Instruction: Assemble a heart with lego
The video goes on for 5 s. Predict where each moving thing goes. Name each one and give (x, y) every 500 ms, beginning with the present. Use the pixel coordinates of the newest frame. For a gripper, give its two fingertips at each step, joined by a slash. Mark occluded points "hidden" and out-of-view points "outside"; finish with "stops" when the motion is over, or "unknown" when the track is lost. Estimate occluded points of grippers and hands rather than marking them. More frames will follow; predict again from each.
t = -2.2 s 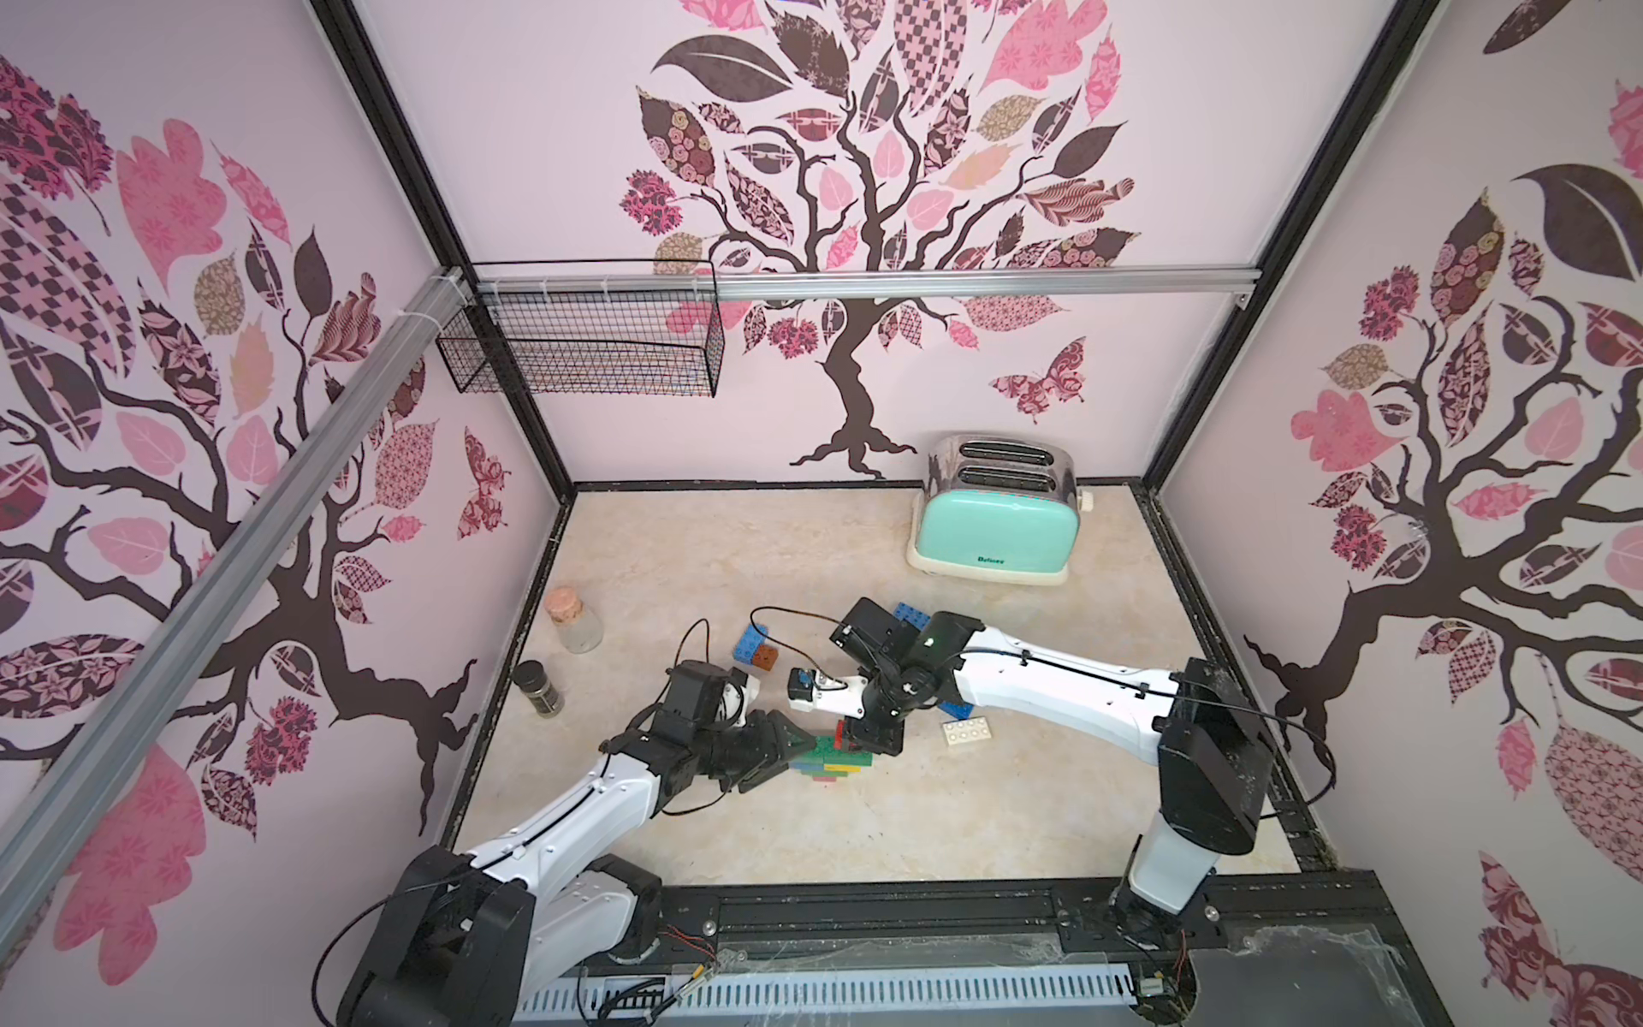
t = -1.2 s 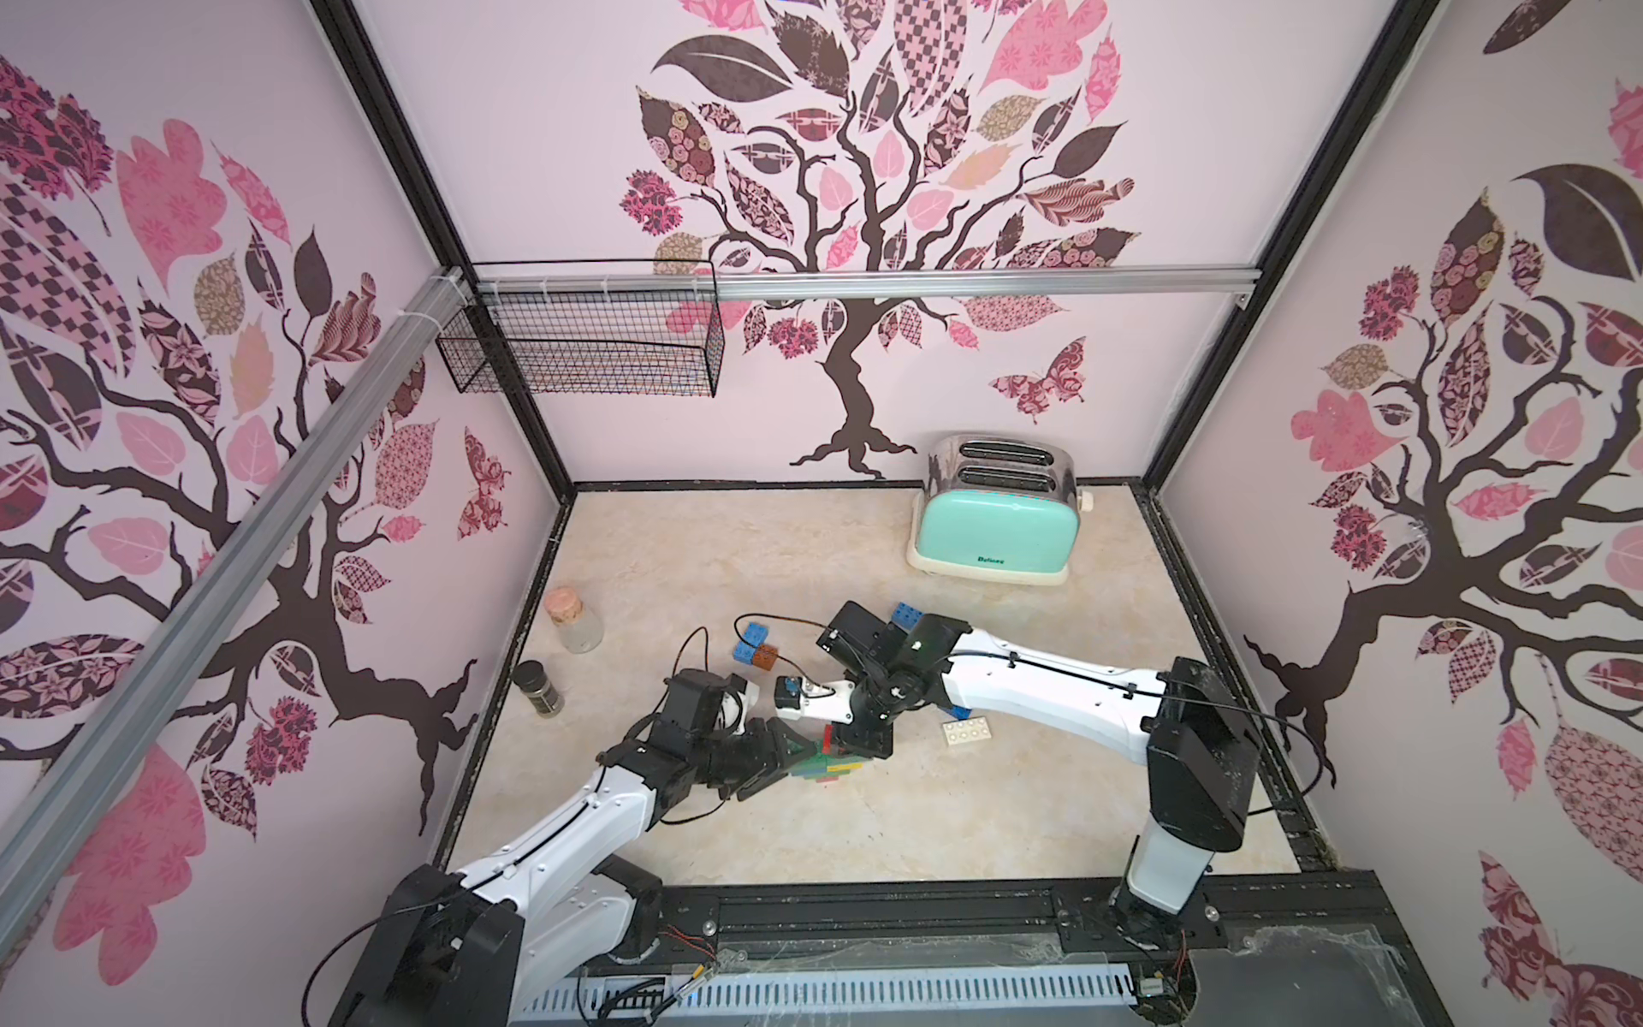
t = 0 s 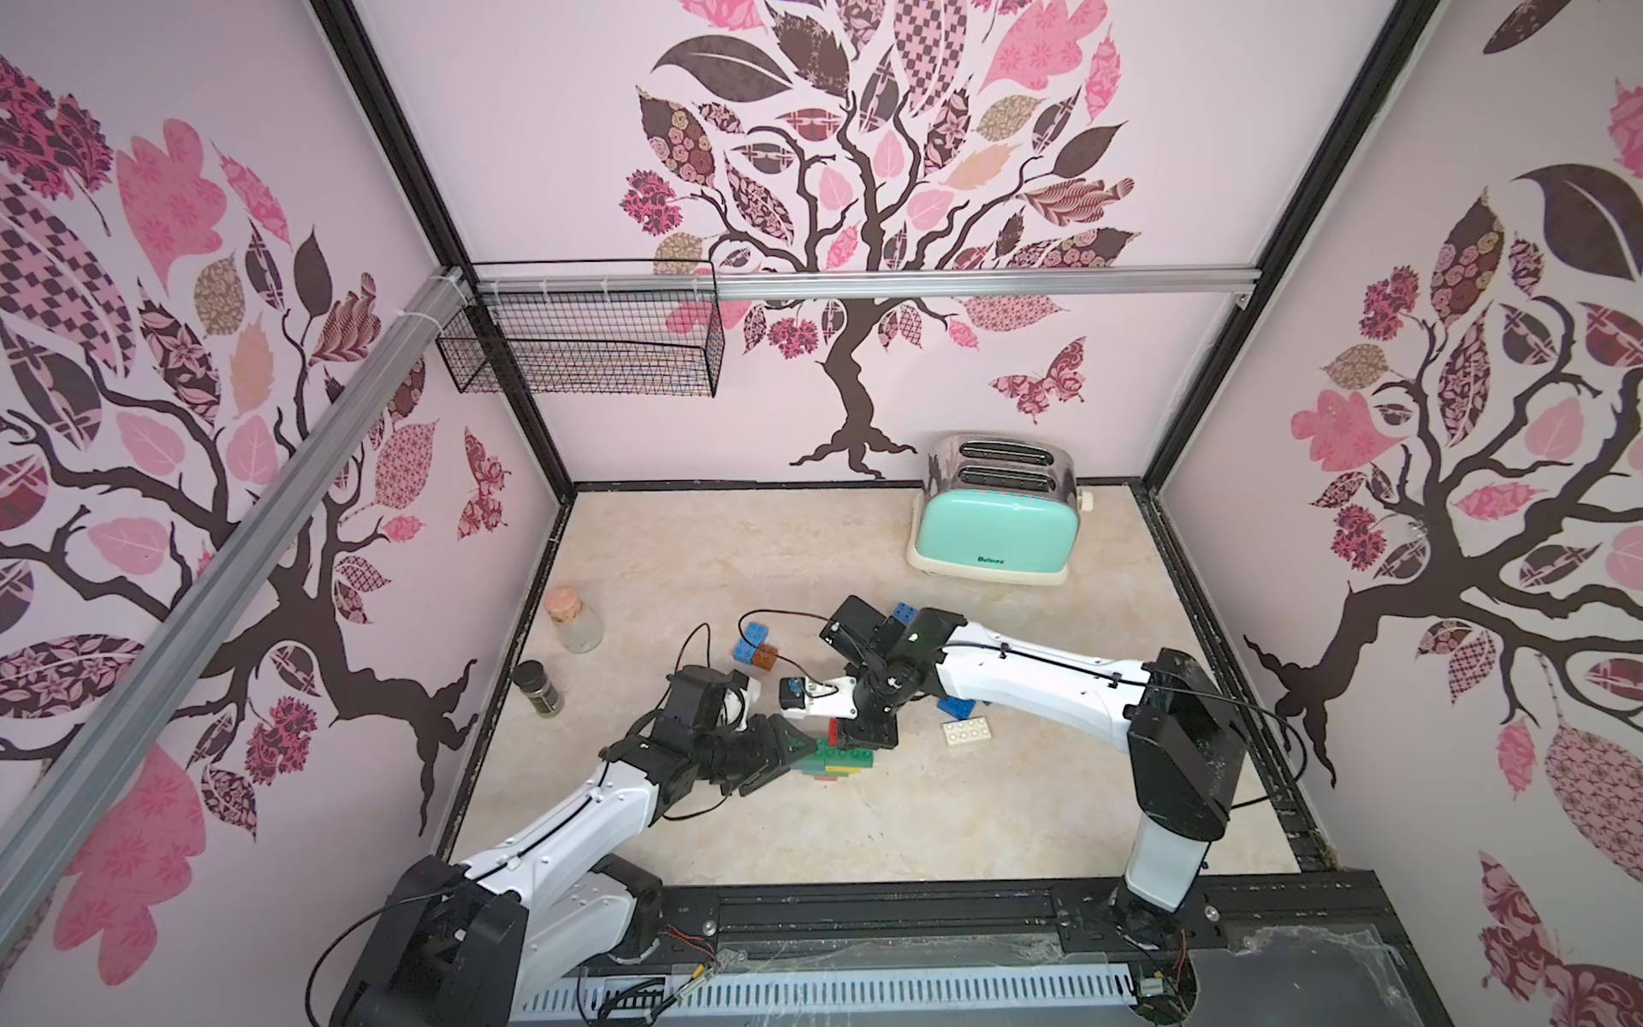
left gripper: (816, 742)/(796, 765) (811, 740)/(791, 765) (806, 737)/(788, 765) (801, 737)/(784, 765) (791, 736)/(776, 764) (773, 728)/(761, 755) (755, 720)/(746, 746) (748, 710)/(745, 735) (756, 705)/(748, 726) (766, 700)/(749, 717) (778, 688)/(759, 704)

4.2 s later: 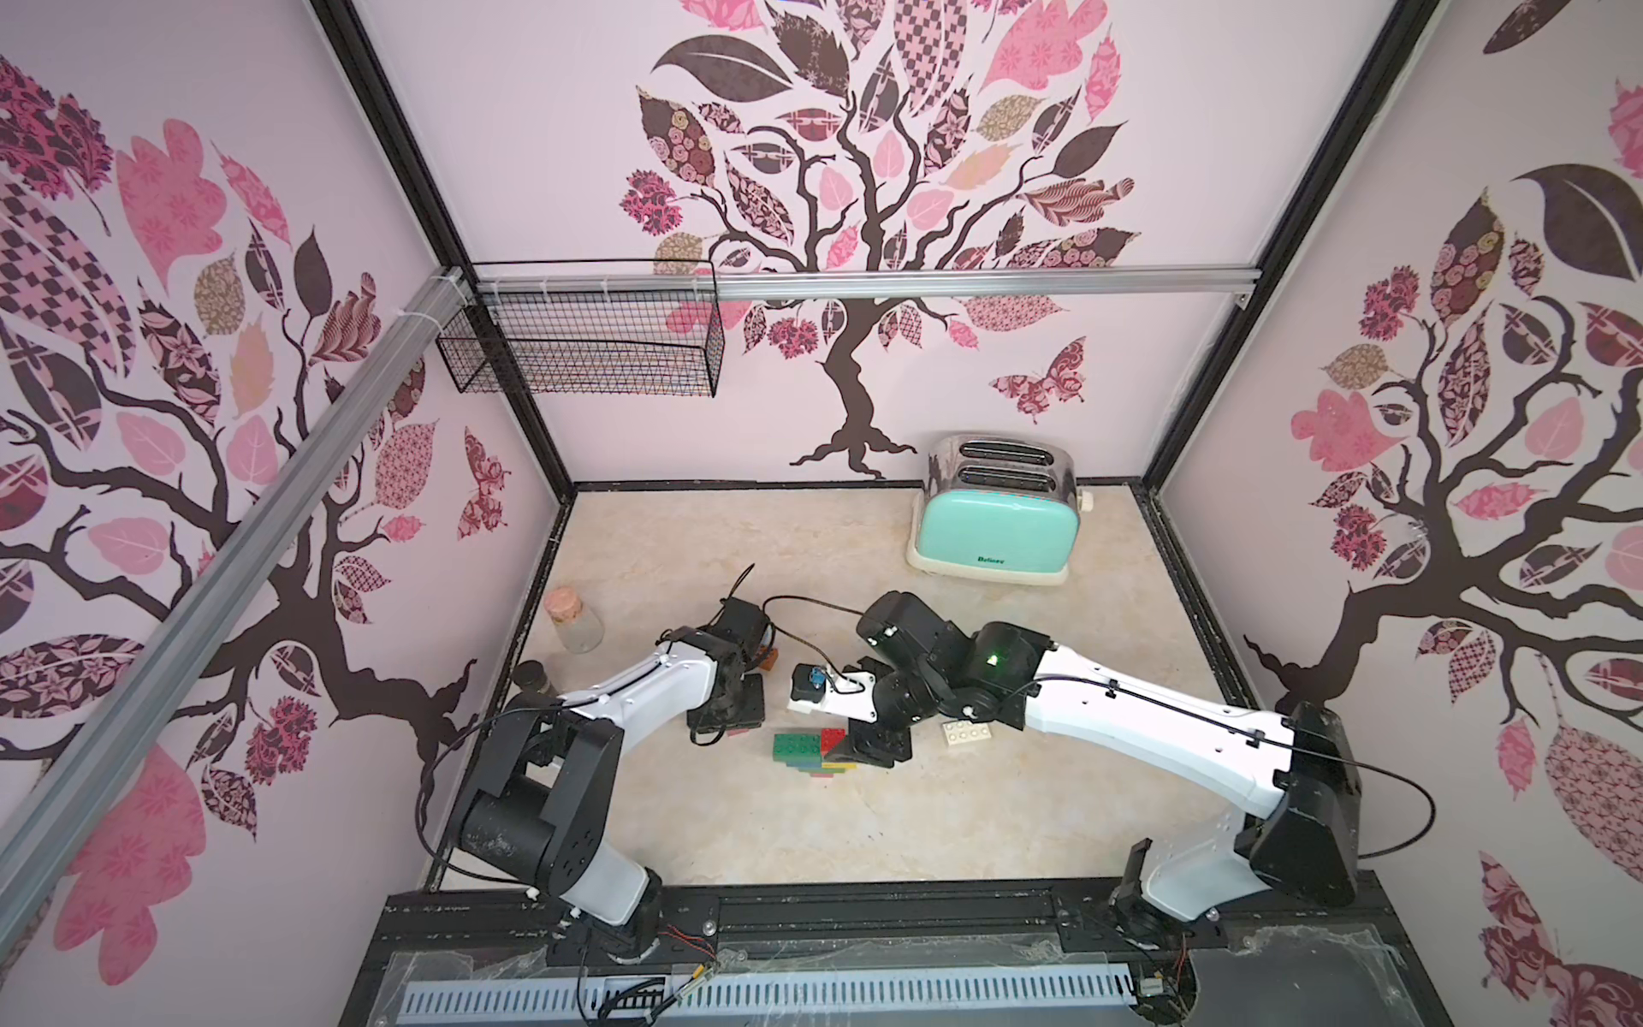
left gripper: (760, 706)/(744, 724) (772, 694)/(754, 711) (783, 683)/(763, 698) (818, 684)/(796, 698) (841, 673)/(818, 686) (828, 643)/(817, 662) (800, 627)/(800, 651) (760, 644)/(760, 671) (749, 654)/(750, 680) (745, 659)/(750, 684) (747, 669)/(753, 695)
right gripper: (847, 732)/(842, 755) (851, 714)/(844, 735) (854, 697)/(847, 715) (865, 687)/(857, 705) (868, 686)/(860, 703) (873, 686)/(866, 703) (870, 682)/(862, 701) (844, 670)/(839, 692) (836, 668)/(831, 691) (837, 666)/(832, 688) (866, 677)/(861, 698)

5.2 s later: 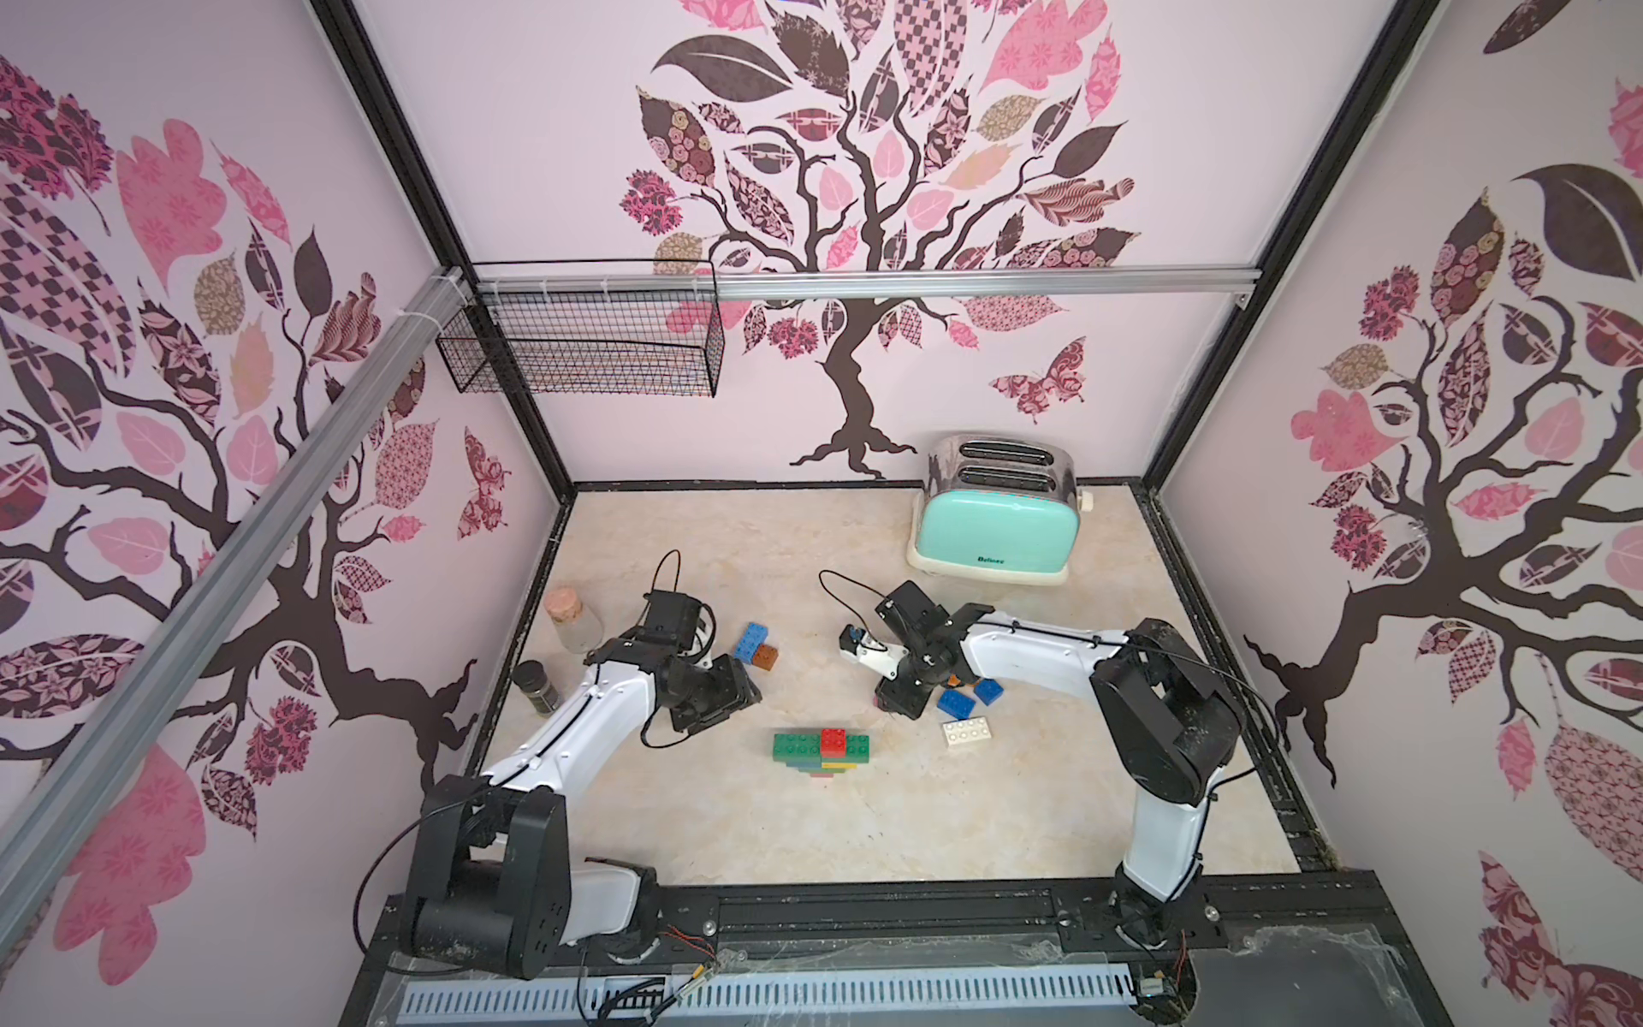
small pink lego brick: hidden hidden hidden hidden (833, 691) (818, 726) (813, 736) stops
left gripper: (750, 675)/(755, 701) (750, 674)/(755, 700) (754, 685)/(757, 709) (761, 700)/(762, 721) (774, 731)/(760, 754) (777, 728)/(759, 753) (774, 732)/(756, 755) (770, 732)/(752, 757) (766, 731)/(748, 756) stops
right gripper: (883, 686)/(878, 706) (880, 684)/(875, 705) (877, 678)/(872, 698) (876, 669)/(871, 690) (840, 681)/(837, 704) (818, 718)/(816, 738) (815, 726)/(813, 747) stops

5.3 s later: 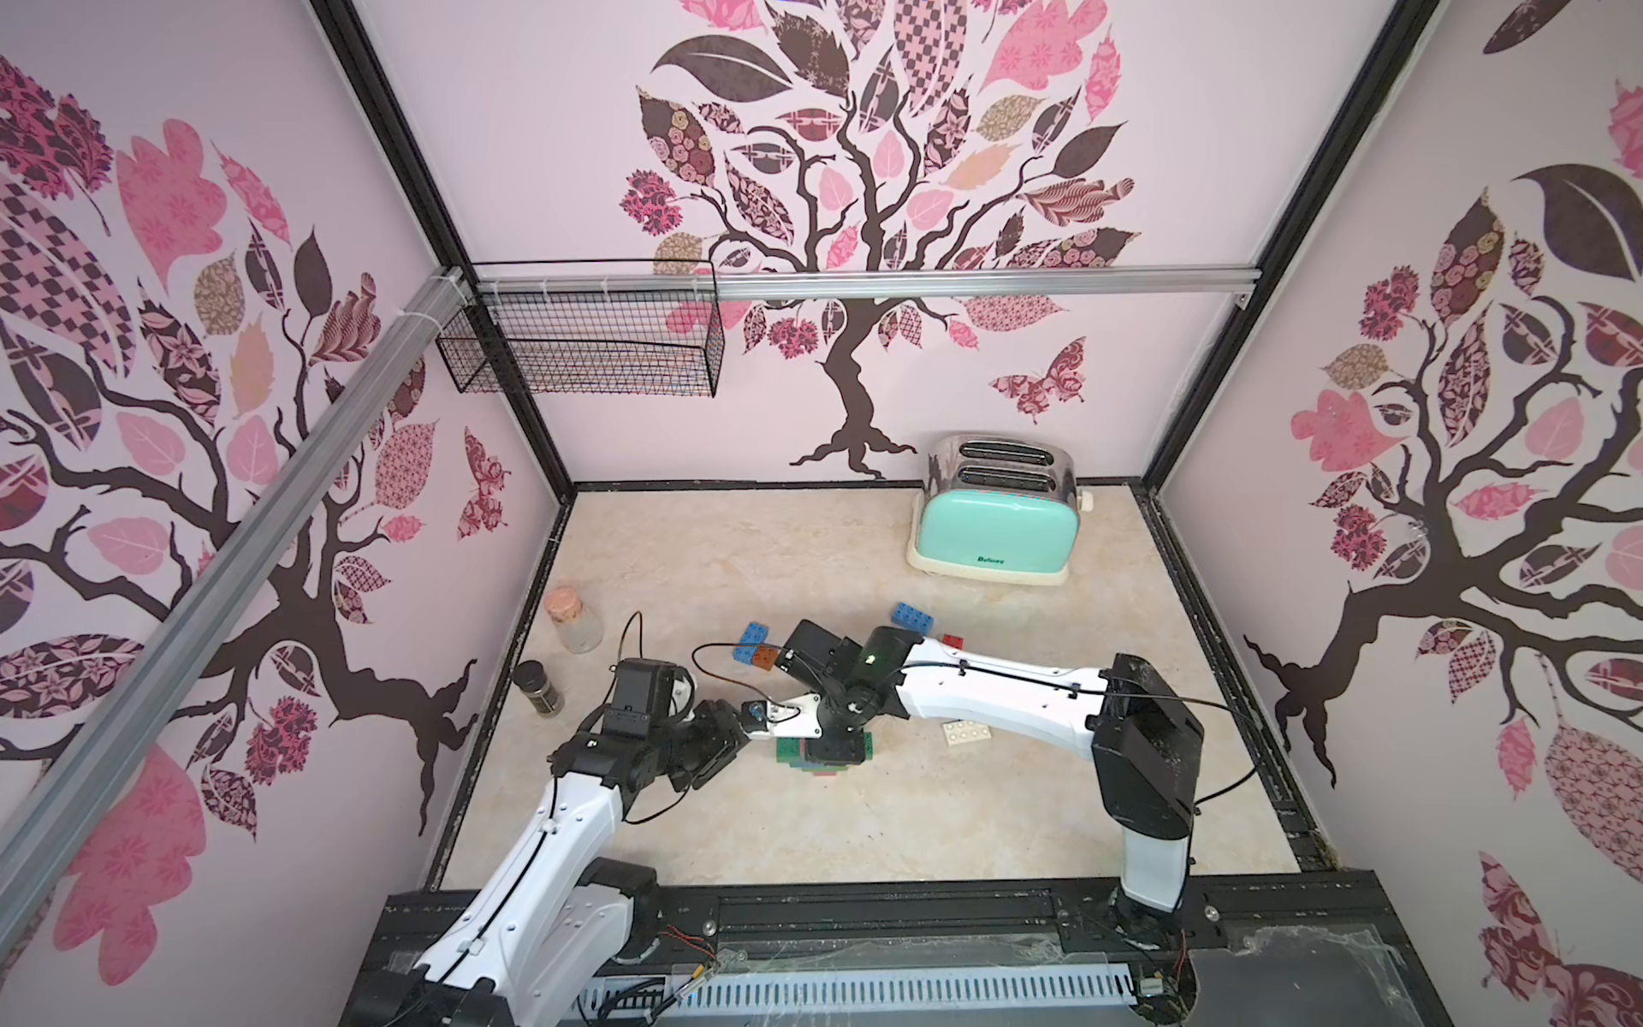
multicolored lego heart assembly: (824, 752) (824, 752) (824, 749) (822, 741) (821, 739) (824, 755) (824, 755) (824, 755) (812, 755) (769, 754) (752, 750)
small red lego brick: hidden hidden hidden hidden hidden (832, 721) (832, 721) (832, 721) (823, 721) (785, 722) (770, 724)
small pink lego brick: (811, 747) (809, 750) (811, 733) (810, 718) (809, 706) (811, 721) (811, 721) (811, 721) (803, 721) (764, 719) (750, 719)
left gripper: (752, 727)/(737, 752) (755, 724)/(739, 750) (757, 716)/(742, 739) (756, 710)/(739, 731) (755, 706)/(737, 727) (755, 706)/(737, 727) (770, 724)/(752, 745) (767, 731)/(749, 752) (756, 725)/(739, 748) (718, 706)/(705, 732) (714, 705)/(701, 731)
right gripper: (814, 737)/(811, 757) (821, 739)/(819, 763) (831, 726)/(829, 747) (828, 715)/(826, 739) (824, 709)/(819, 734) (821, 709)/(816, 732) (863, 724)/(855, 745) (866, 735)/(860, 755) (848, 747)/(840, 767) (806, 744)/(797, 765) (794, 731)/(784, 753)

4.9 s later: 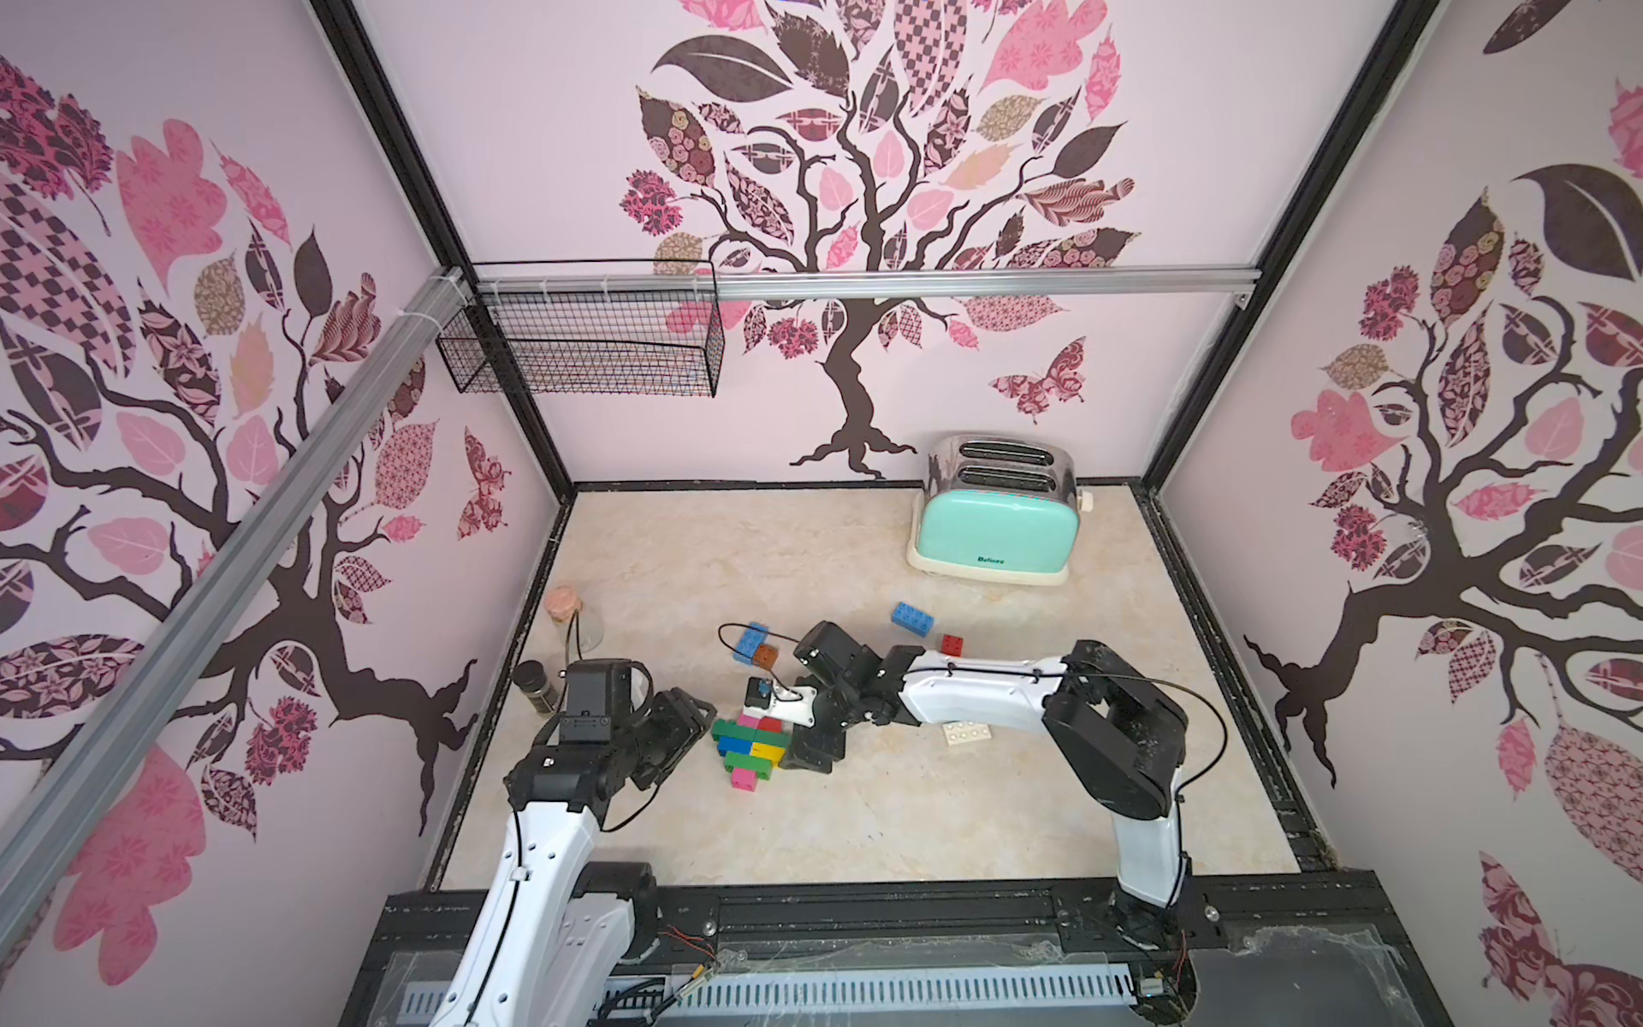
small brown lego brick: (765, 657) (765, 657) (765, 657) (765, 657) (765, 657) hidden hidden hidden hidden (875, 739) (875, 739)
left gripper: (714, 706)/(701, 732) (716, 701)/(703, 727) (719, 698)/(705, 724) (721, 696)/(706, 721) (723, 695)/(707, 720) (731, 691)/(714, 716) (739, 687)/(721, 711) (742, 686)/(724, 709) (740, 667)/(726, 690) (743, 637)/(736, 662) (743, 629)/(738, 655)
right gripper: (793, 742)/(783, 765) (798, 688)/(788, 706) (786, 672)/(775, 690) (773, 657)/(762, 675) (776, 656)/(763, 674) (817, 686)/(807, 704) (859, 717)/(850, 735) (874, 738)/(866, 758) (869, 733)/(861, 751) (881, 697)/(903, 734) (890, 674)/(922, 715)

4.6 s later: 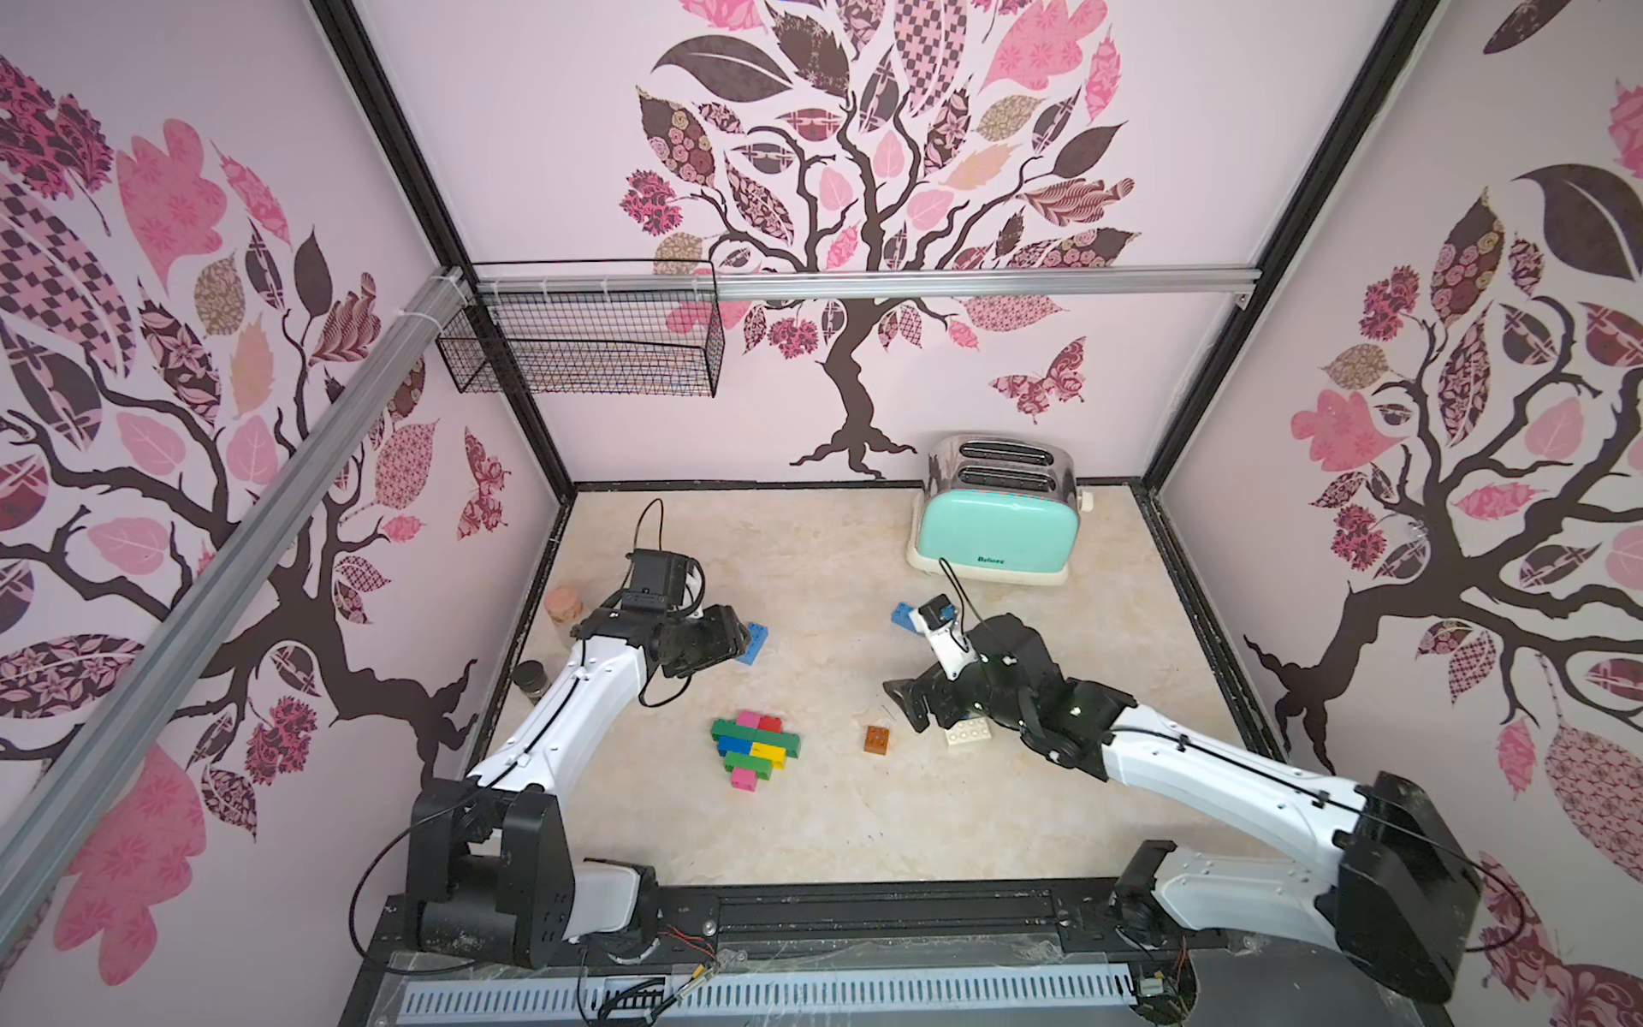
long light blue lego brick: (750, 642) (750, 642) (750, 642) (750, 642) (750, 642) (777, 652) (817, 667) (847, 678) stops
left gripper: (744, 629)/(739, 655) (743, 629)/(737, 655) (751, 620)/(749, 644) (761, 622)/(753, 643) (770, 631)/(750, 648) (798, 646)/(774, 659) (837, 664)/(810, 673) (856, 668)/(834, 677) (818, 632)/(818, 655) (767, 643)/(765, 666) (751, 652)/(747, 675)
right gripper: (886, 686)/(919, 729) (891, 670)/(923, 710) (883, 668)/(914, 703) (877, 674)/(910, 707) (876, 681)/(911, 712) (884, 684)/(918, 717) (897, 687)/(929, 723) (905, 689)/(934, 727) (896, 692)/(921, 725) (859, 666)/(868, 703) (837, 654)/(839, 692)

